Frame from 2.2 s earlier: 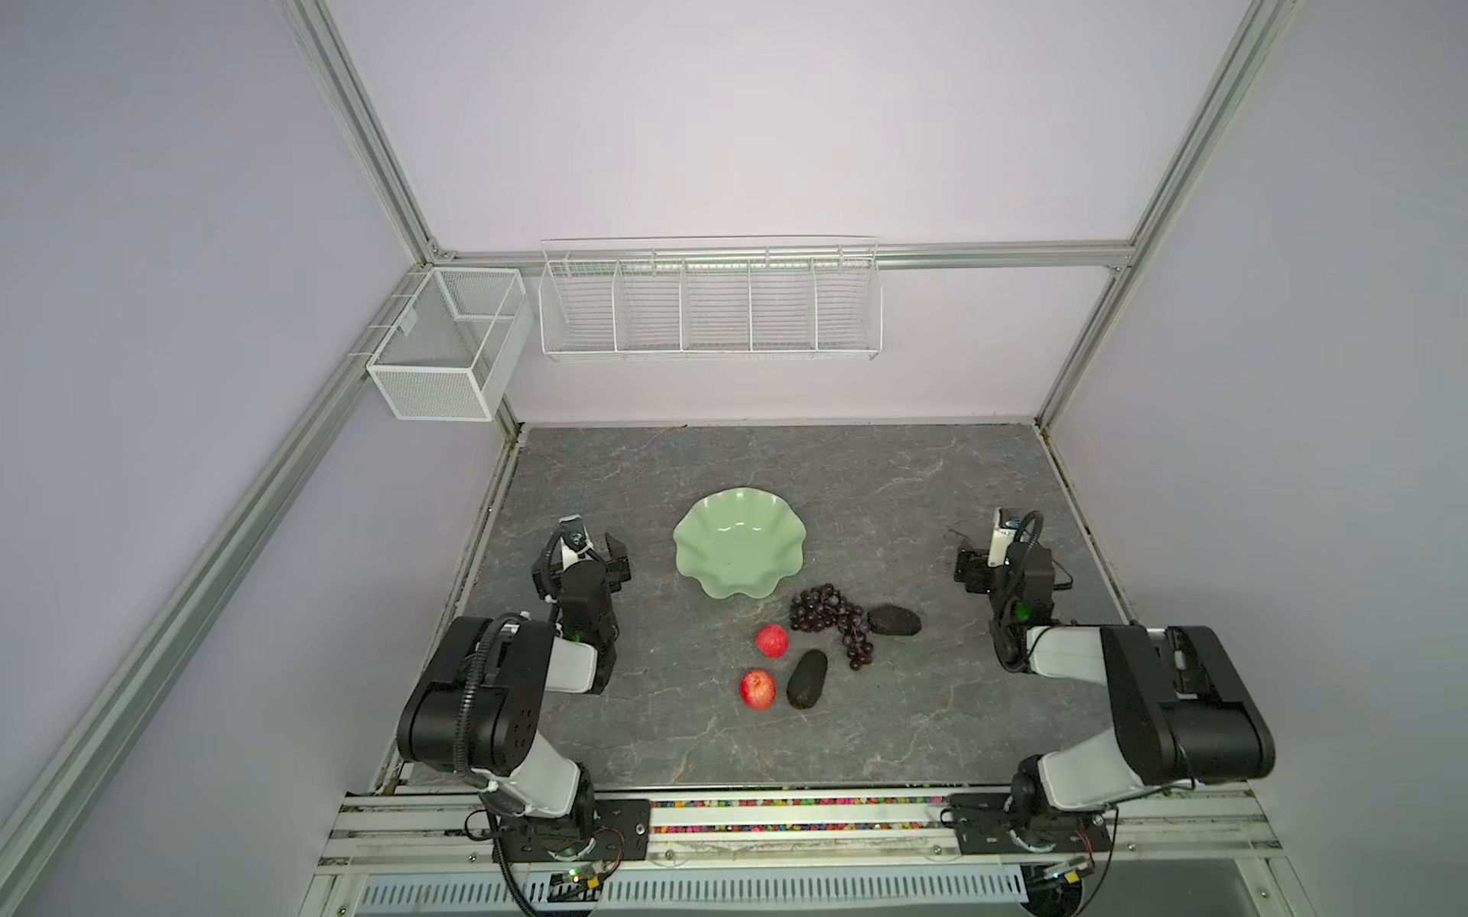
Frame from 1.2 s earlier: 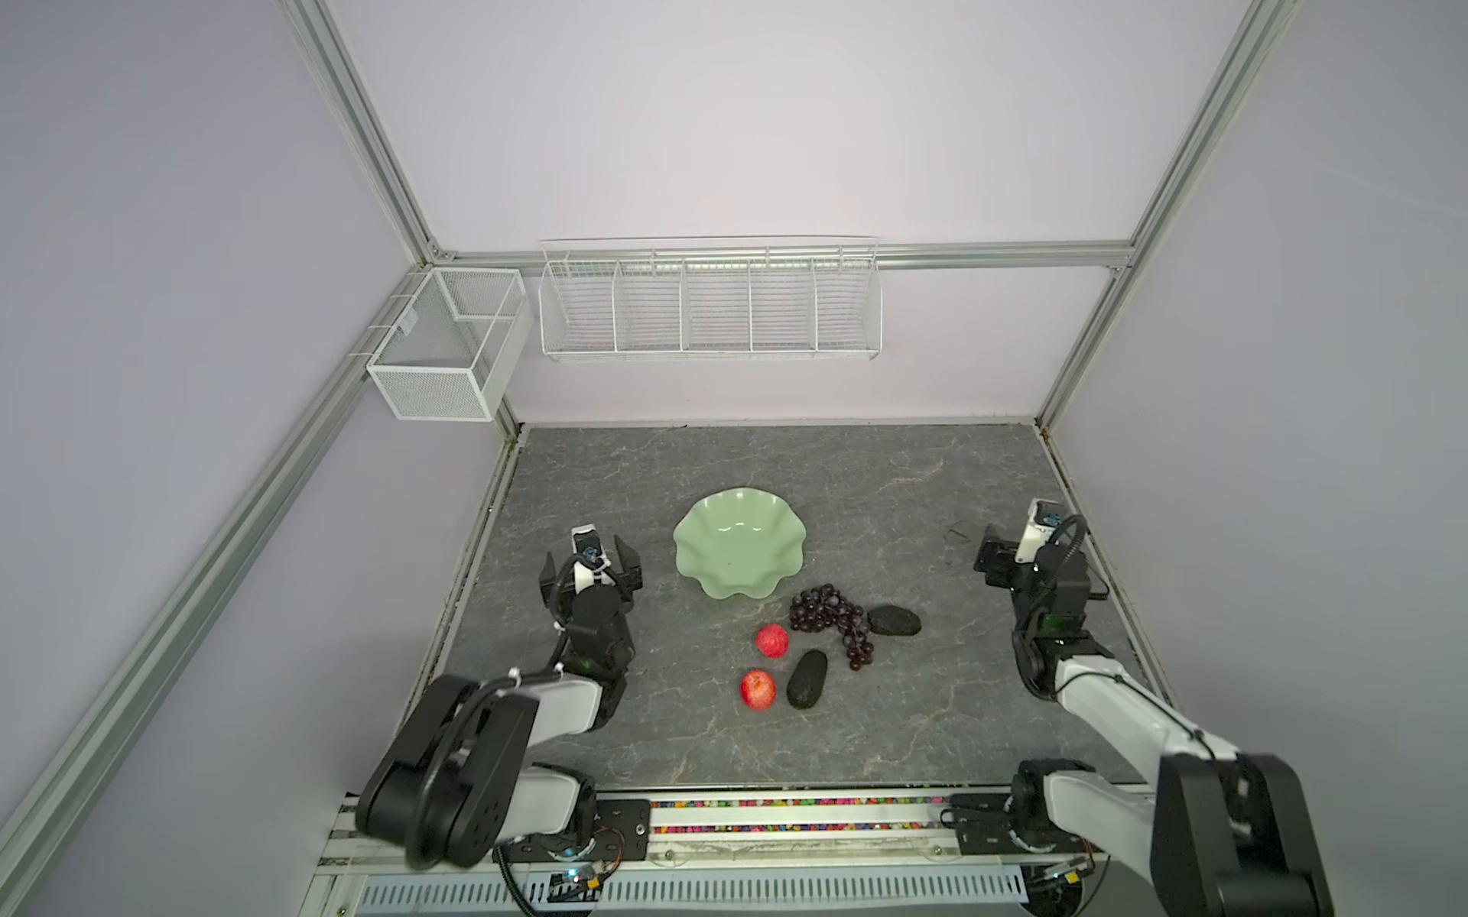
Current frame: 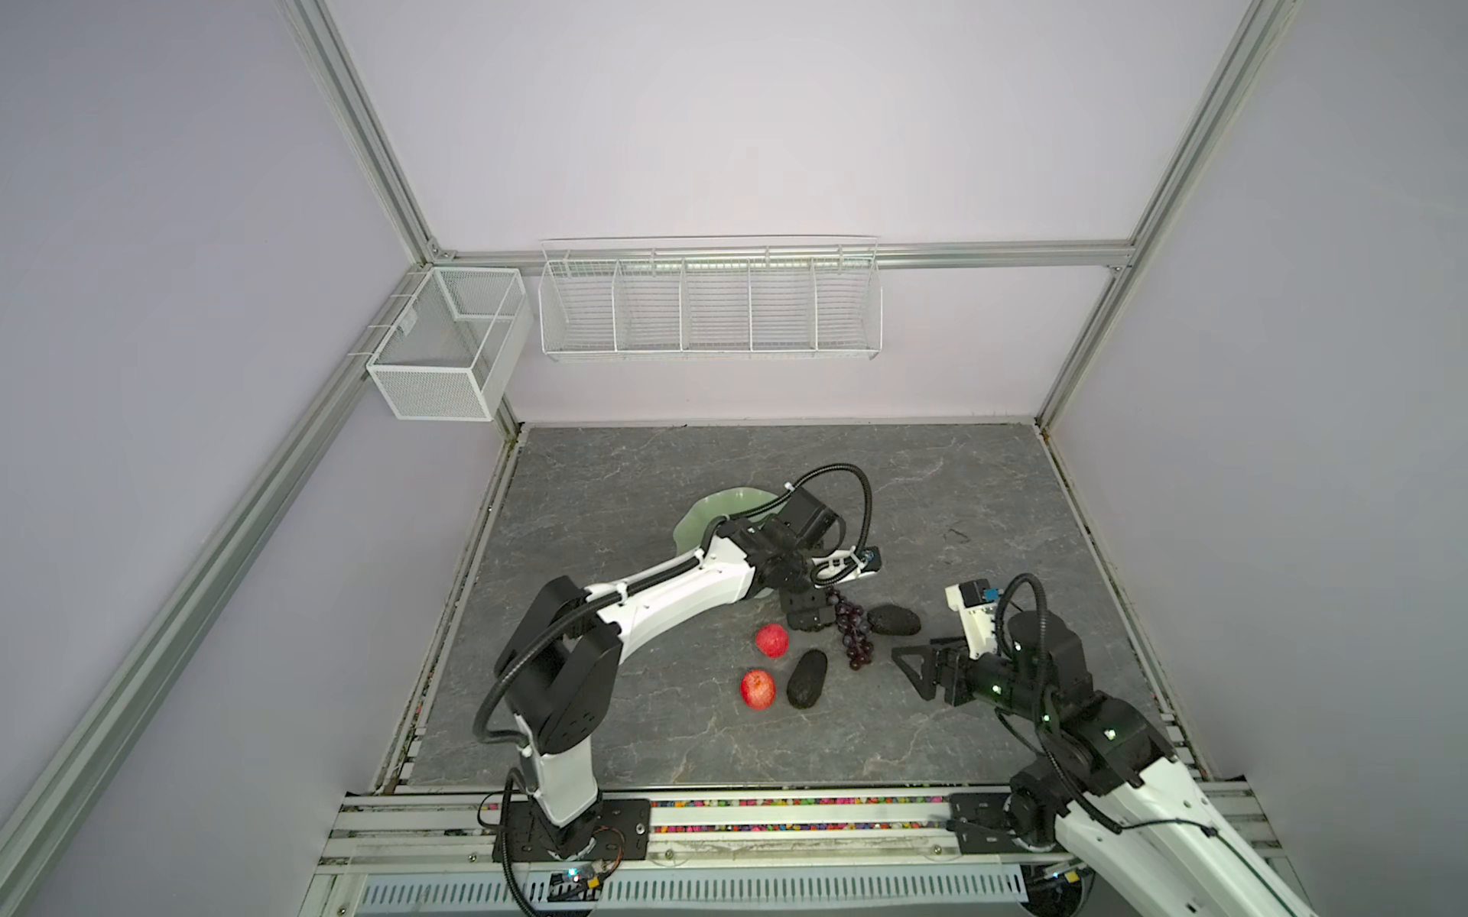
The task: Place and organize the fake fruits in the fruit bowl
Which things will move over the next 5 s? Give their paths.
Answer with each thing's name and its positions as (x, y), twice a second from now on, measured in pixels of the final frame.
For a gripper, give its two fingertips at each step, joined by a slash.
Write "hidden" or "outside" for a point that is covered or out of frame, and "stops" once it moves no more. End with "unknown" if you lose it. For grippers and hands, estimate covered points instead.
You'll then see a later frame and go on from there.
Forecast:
dark purple grape bunch: (835, 619) (835, 619) (835, 619) (836, 620) (840, 616) (838, 582) (783, 538) (740, 530) (735, 538) stops
robot's left gripper: (821, 560)/(829, 615) (840, 578)/(841, 629) (840, 589)/(841, 629) (848, 601)/(847, 624) (852, 601)/(851, 616) (856, 577)/(856, 589) (790, 512)/(794, 523) (738, 494)/(745, 503) (732, 514)/(745, 528) (729, 496)/(753, 517) (785, 597)/(812, 623)
robot's right gripper: (893, 651)/(927, 642) (896, 654)/(931, 643) (896, 654)/(931, 642) (897, 651)/(931, 639) (899, 648)/(934, 636) (902, 639)/(941, 629) (879, 609)/(914, 597) (842, 596)/(873, 579) (838, 599)/(871, 580) (843, 598)/(878, 581) (852, 639)/(890, 629)

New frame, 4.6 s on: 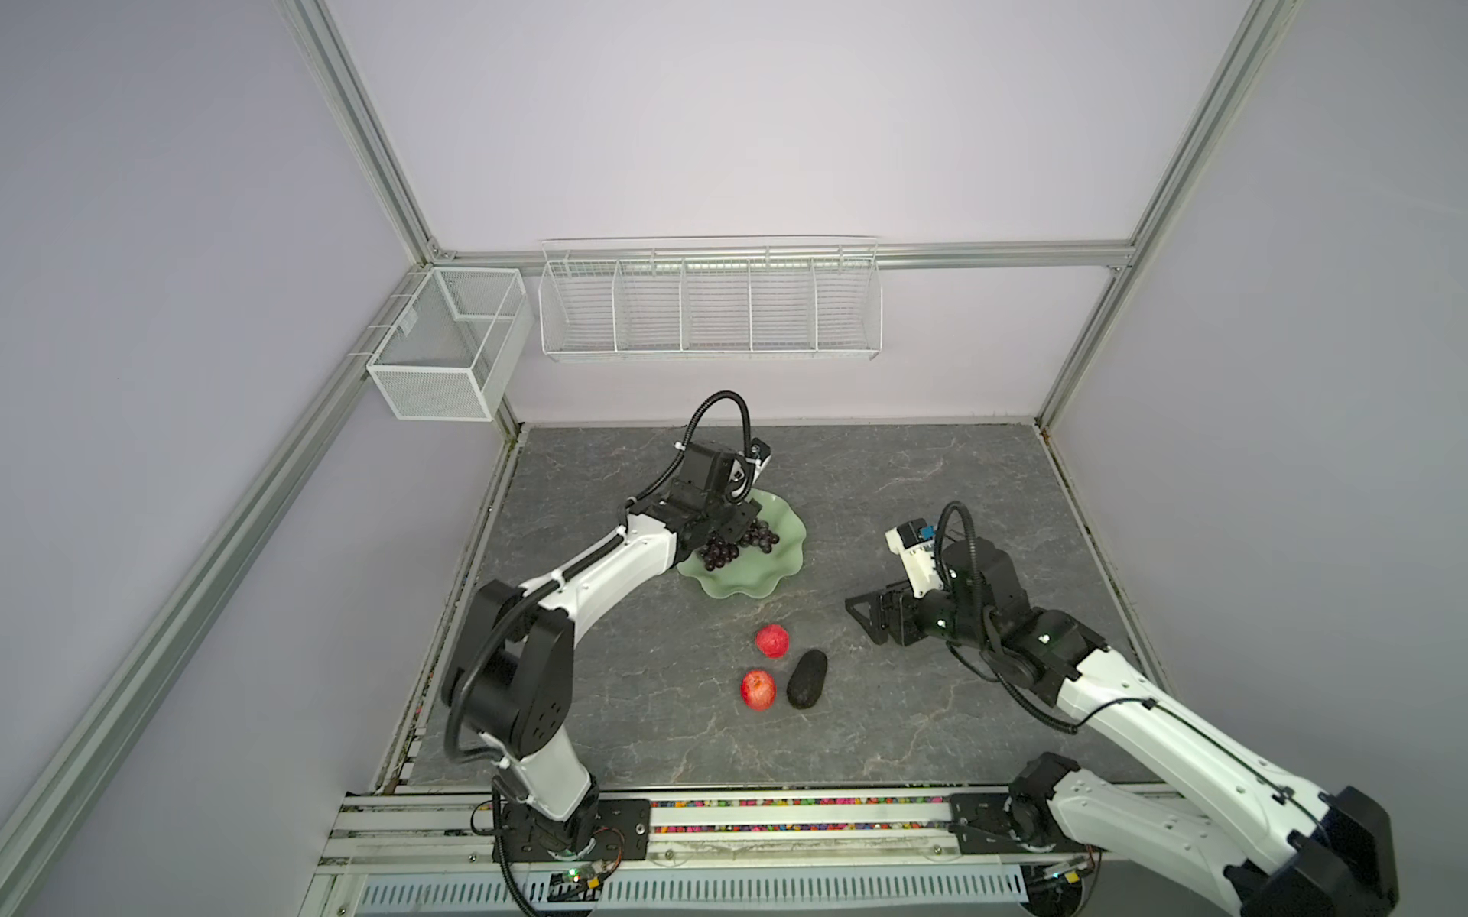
dark avocado: (807, 679) (807, 679) hidden hidden hidden hidden hidden hidden (755, 566) stops
robot's left gripper: (729, 488)/(755, 509) (783, 624)/(811, 650) (789, 666)/(818, 688) (799, 675)/(820, 691) (799, 589)/(823, 604) (760, 551)/(782, 562) (758, 545)/(783, 558) (762, 528)/(791, 544) (856, 585)/(885, 607) (866, 607)/(904, 614) (878, 611)/(919, 615)
robot's right gripper: (847, 602)/(884, 588) (853, 640)/(890, 628) (861, 671)/(892, 655) (865, 683)/(892, 662) (853, 650)/(884, 631) (830, 623)/(859, 604) (831, 623)/(860, 603) (836, 621)/(867, 602) (894, 649)/(933, 649) (908, 668)/(946, 668) (913, 668)/(949, 666)

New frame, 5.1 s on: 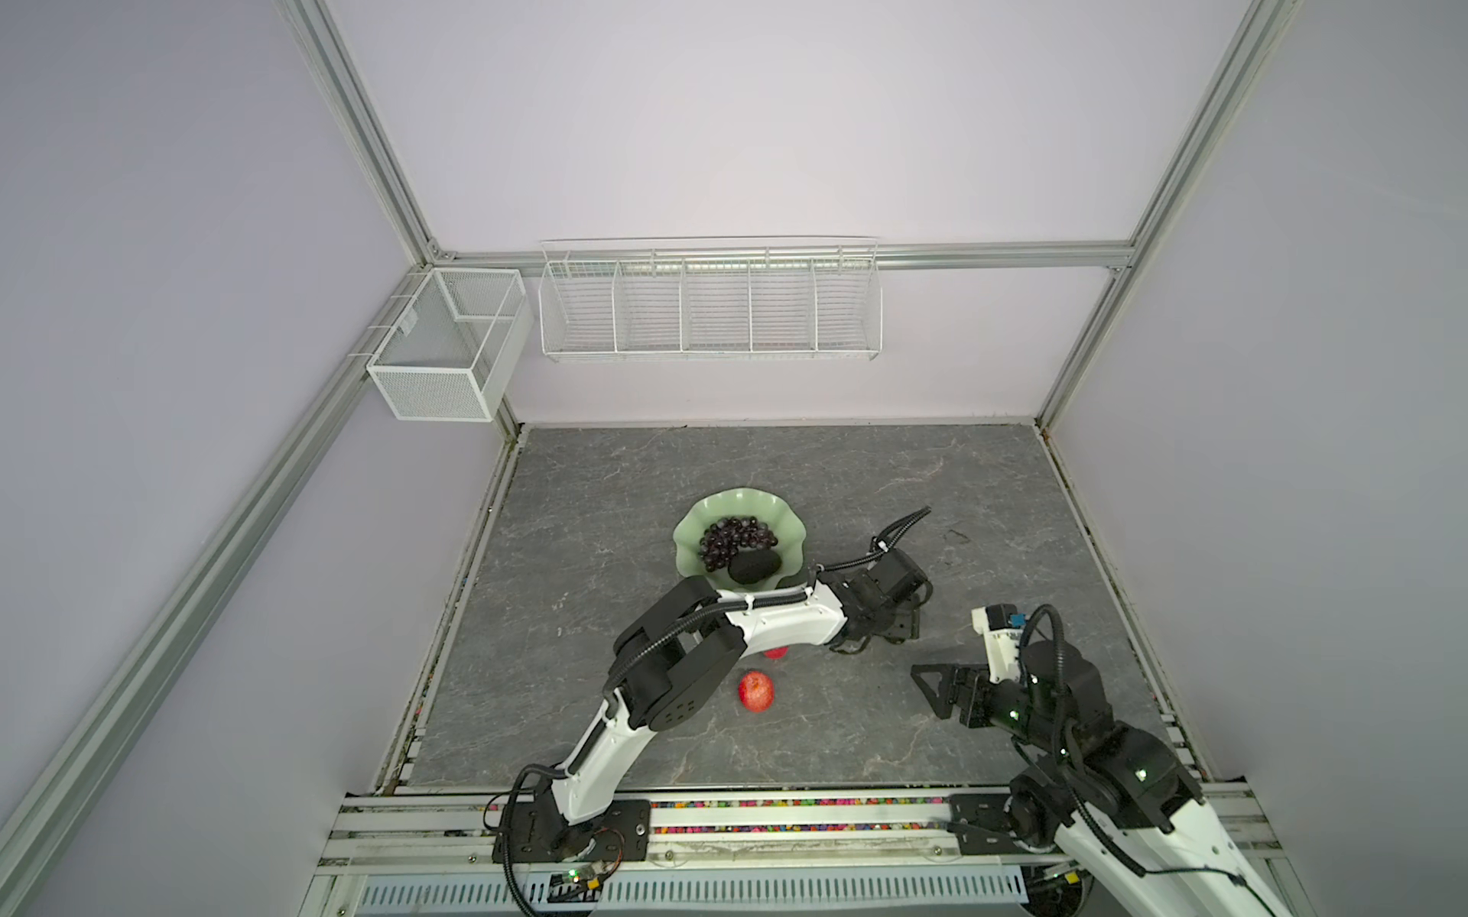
robot's left gripper: (877, 613)/(917, 617) (864, 606)/(889, 612) (789, 518)/(813, 520) (764, 526)/(786, 525) (765, 523)/(797, 520) (752, 562)/(787, 566) (755, 623)/(790, 636) (759, 633)/(788, 645) (772, 619)/(795, 628) (716, 556)/(739, 560) (708, 565)/(733, 569)
robot's right gripper: (912, 668)/(949, 666) (905, 664)/(942, 663) (872, 619)/(907, 610) (863, 608)/(897, 597) (862, 608)/(896, 597) (851, 619)/(883, 604) (843, 637)/(874, 618) (843, 635)/(875, 618) (842, 635)/(874, 617) (828, 624)/(860, 607) (827, 626)/(858, 608)

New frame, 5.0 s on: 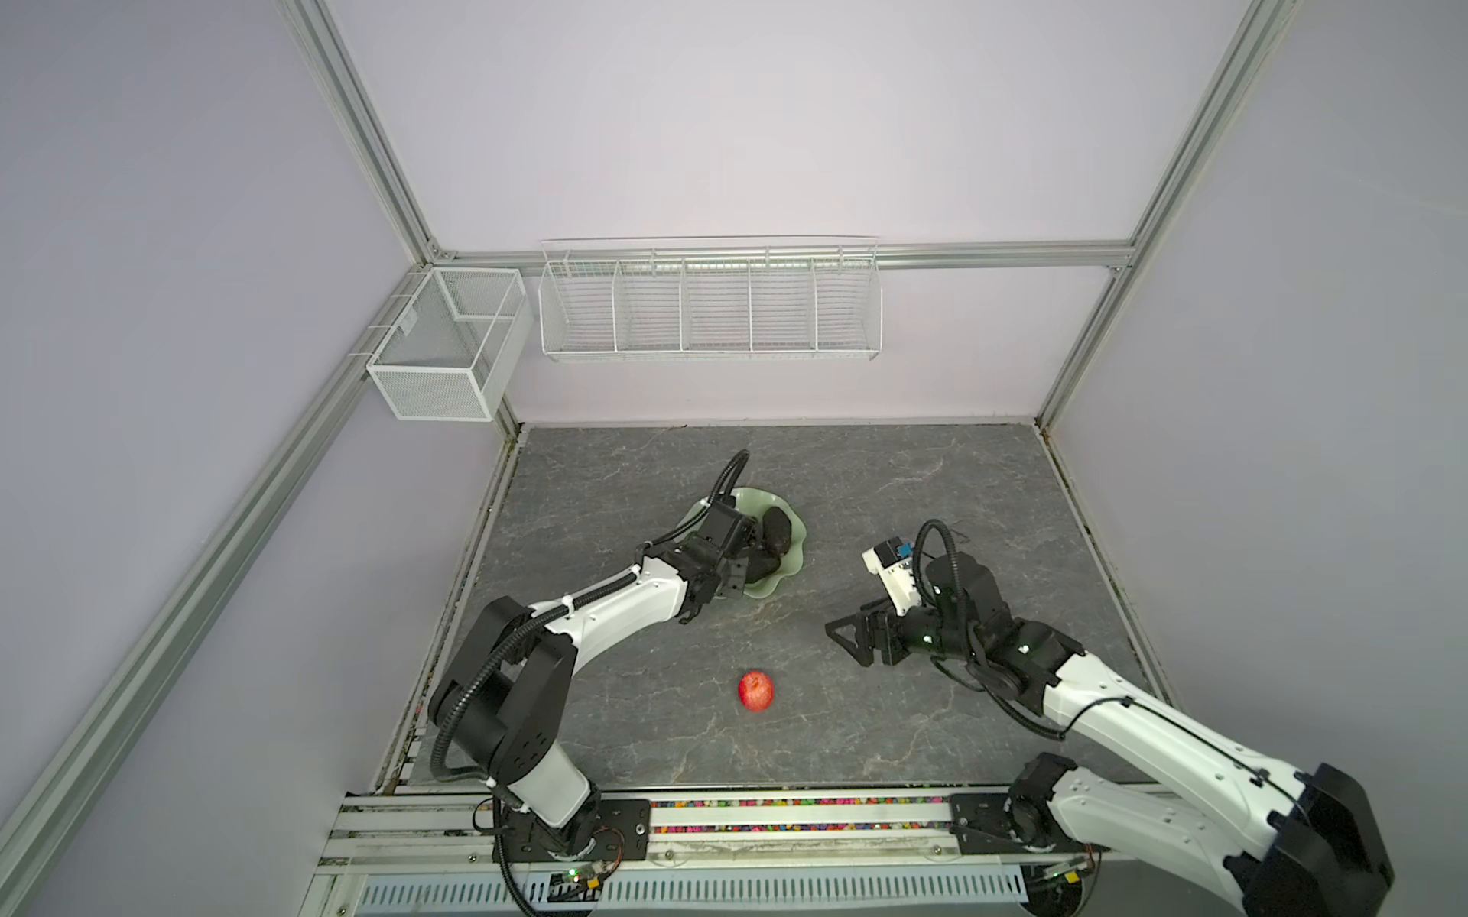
red-orange apple: (757, 688) (757, 688) (757, 688) hidden hidden hidden hidden hidden hidden hidden (693, 532)
robot's left gripper: (708, 565)/(733, 569) (701, 557)/(736, 563) (724, 638)/(761, 651) (734, 684)/(769, 700) (743, 678)/(770, 691) (718, 593)/(745, 602) (678, 536)/(703, 538) (686, 529)/(711, 531) (682, 521)/(718, 524) (676, 510)/(716, 513) (597, 512)/(659, 508)
robot's right gripper: (827, 626)/(858, 608) (828, 627)/(859, 608) (832, 657)/(860, 636) (810, 702)/(835, 672) (808, 696)/(835, 666) (791, 668)/(821, 638) (767, 633)/(798, 606) (767, 633)/(799, 606) (770, 634)/(802, 606) (777, 629)/(810, 603) (912, 532)/(958, 534)

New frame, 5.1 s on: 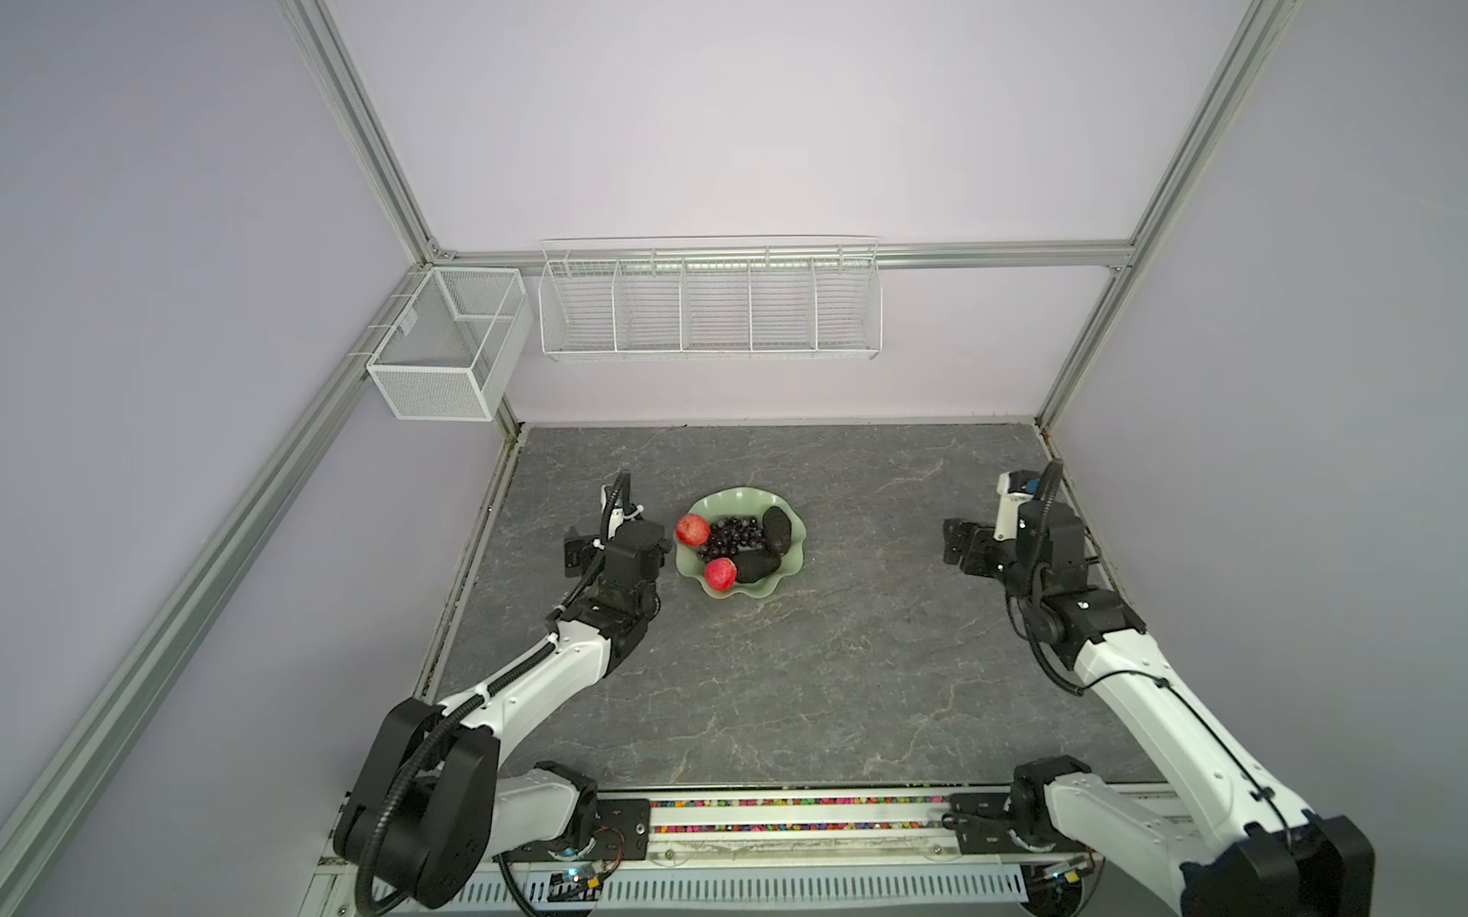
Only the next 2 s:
robot's left gripper: (574, 530)/(635, 522) (523, 566)/(580, 543) (541, 567)/(596, 549) (541, 552)/(596, 535) (540, 551)/(596, 533)
robot's right gripper: (948, 522)/(998, 529) (975, 563)/(1026, 572) (958, 538)/(1007, 540) stops

